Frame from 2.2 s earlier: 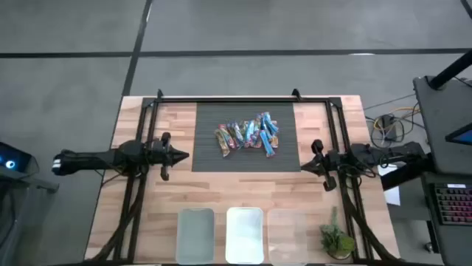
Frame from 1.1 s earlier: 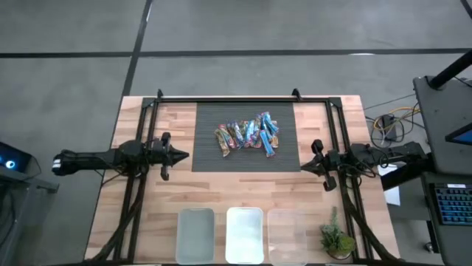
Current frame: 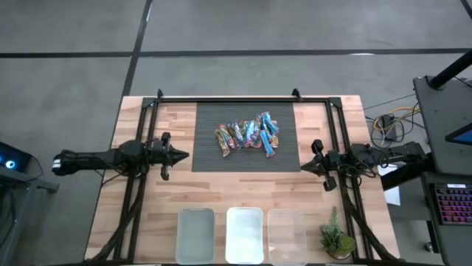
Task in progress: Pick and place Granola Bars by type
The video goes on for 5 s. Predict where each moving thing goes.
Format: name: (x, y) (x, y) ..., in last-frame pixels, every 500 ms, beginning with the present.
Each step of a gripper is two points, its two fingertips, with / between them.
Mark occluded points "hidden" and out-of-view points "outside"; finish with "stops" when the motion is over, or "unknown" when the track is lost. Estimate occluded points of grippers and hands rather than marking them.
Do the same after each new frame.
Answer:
robot's left gripper: (190, 157)/(190, 157) (190, 157)/(190, 157) (190, 157)/(190, 157) (187, 149)/(187, 149) (173, 139)/(173, 139) (169, 129)/(169, 129) (184, 129)/(184, 129) (186, 125)/(186, 125) (189, 114)/(189, 114) (194, 103)/(194, 103) (204, 102)/(204, 102)
robot's right gripper: (300, 169)/(300, 168) (300, 168)/(300, 168) (300, 168)/(300, 168) (310, 160)/(310, 160) (324, 138)/(324, 138) (335, 128)/(335, 128) (322, 121)/(322, 121) (314, 115)/(314, 115) (314, 104)/(314, 104) (313, 100)/(313, 100) (307, 95)/(307, 95)

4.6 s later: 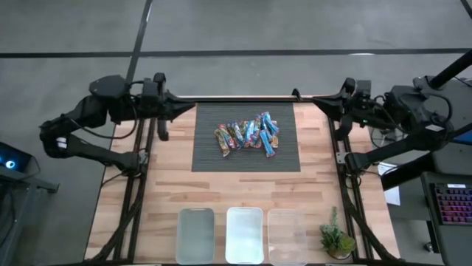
robot's left gripper: (196, 103)/(196, 103) (206, 102)/(206, 102) (218, 107)/(218, 107) (228, 106)/(228, 106) (233, 109)/(233, 109) stops
robot's right gripper: (312, 99)/(312, 99) (306, 95)/(306, 95) (304, 96)/(304, 96) (303, 97)/(303, 97) (303, 97)/(303, 97) (303, 97)/(303, 97) (303, 97)/(303, 97) (302, 97)/(302, 97) (300, 101)/(300, 101) stops

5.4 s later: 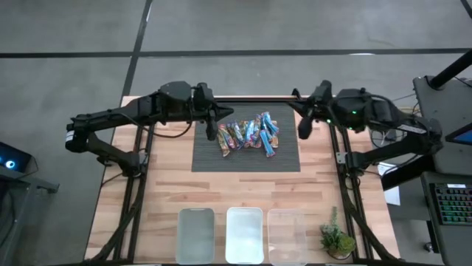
robot's left gripper: (233, 110)/(233, 110) (223, 108)/(223, 108) (208, 102)/(208, 102) stops
robot's right gripper: (288, 102)/(288, 102) (281, 95)/(281, 95) (274, 99)/(274, 99) (270, 108)/(277, 104) (268, 115)/(277, 106) (269, 119)/(276, 111) (267, 124)/(274, 117) (269, 128)/(276, 121) (270, 130)/(276, 123) (270, 133)/(276, 125) (271, 135)/(277, 129)

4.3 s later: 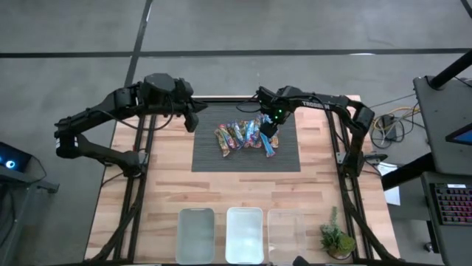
blue granola bar: (271, 123) (271, 123) (271, 123) (271, 124) (271, 124) (270, 124) (269, 121) (269, 119) (269, 122) (263, 135) (253, 147)
robot's right gripper: (270, 131)/(276, 123) (271, 135)/(277, 128) (269, 135)/(275, 128) (271, 134)/(275, 129) (272, 135)/(276, 132) (273, 134)/(275, 132) (271, 129)/(272, 127) (272, 126)/(274, 124) (276, 135)/(277, 133) (274, 152)/(275, 150) (259, 163)/(260, 161)

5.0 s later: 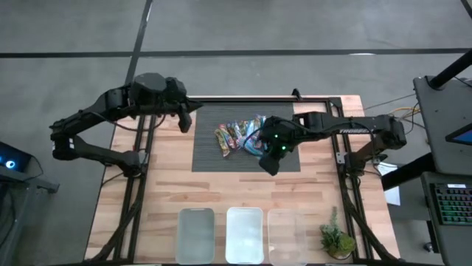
blue granola bar: (253, 147) (229, 167) (206, 188) (191, 211) (195, 218) (196, 221) (198, 223) (196, 228) stops
robot's left gripper: (202, 104)/(202, 104) (192, 101)/(192, 101) (192, 102)/(192, 102) (192, 102)/(192, 102) (192, 102)/(192, 102) (192, 102)/(192, 102) (192, 102)/(192, 102) (192, 102)/(192, 102) (192, 103)/(192, 103) stops
robot's right gripper: (259, 163)/(260, 161) (239, 178)/(239, 176) (218, 203)/(218, 201) (203, 223)/(203, 220) (207, 230)/(207, 227) (208, 230)/(208, 227) (208, 231)/(209, 224) (215, 215)/(216, 209) (222, 171)/(224, 164) (235, 151)/(238, 144) (255, 138)/(260, 132)

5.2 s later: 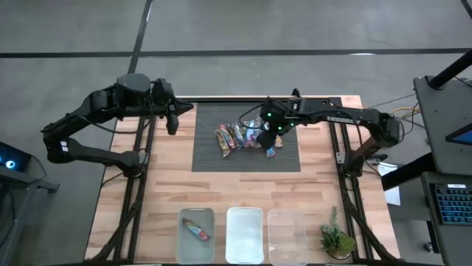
robot's left gripper: (194, 106)/(194, 106) (204, 109)/(205, 110) (205, 109)/(208, 116) (209, 114)/(212, 119) (208, 117)/(212, 123) (205, 120)/(209, 125) (208, 121)/(213, 125) (211, 125)/(215, 130) (212, 129)/(212, 135) (217, 127)/(219, 133) (217, 122)/(224, 123)
robot's right gripper: (263, 137)/(268, 132) (271, 127)/(276, 122) (272, 121)/(278, 118) stops

